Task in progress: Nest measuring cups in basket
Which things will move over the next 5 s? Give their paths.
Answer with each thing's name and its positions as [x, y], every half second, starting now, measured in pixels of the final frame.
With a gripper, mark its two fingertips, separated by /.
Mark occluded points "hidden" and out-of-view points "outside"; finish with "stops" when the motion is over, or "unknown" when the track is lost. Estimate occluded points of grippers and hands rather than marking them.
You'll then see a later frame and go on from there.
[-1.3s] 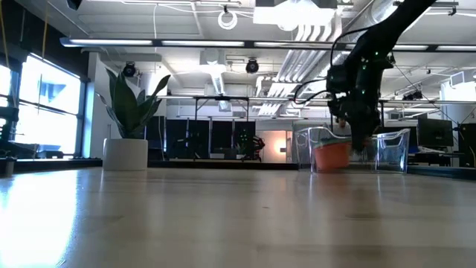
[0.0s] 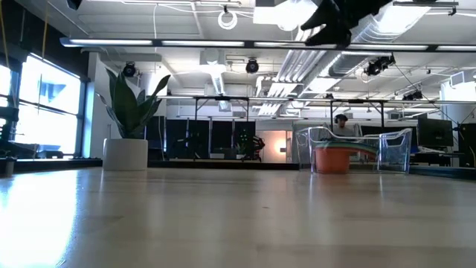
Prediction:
robot's left gripper: outside outside outside outside outside outside outside outside outside [108, 26]/[105, 22] [108, 46]/[104, 43]
robot's right gripper: [301, 31]/[305, 46] [301, 31]/[302, 51] [345, 46]/[340, 64] [363, 71]/[356, 87] [364, 84]/[357, 99] stops

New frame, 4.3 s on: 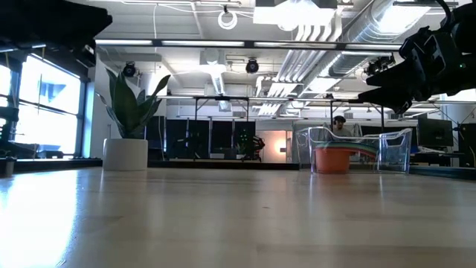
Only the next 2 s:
robot's left gripper: [111, 15]/[107, 11] [107, 45]/[104, 42] stops

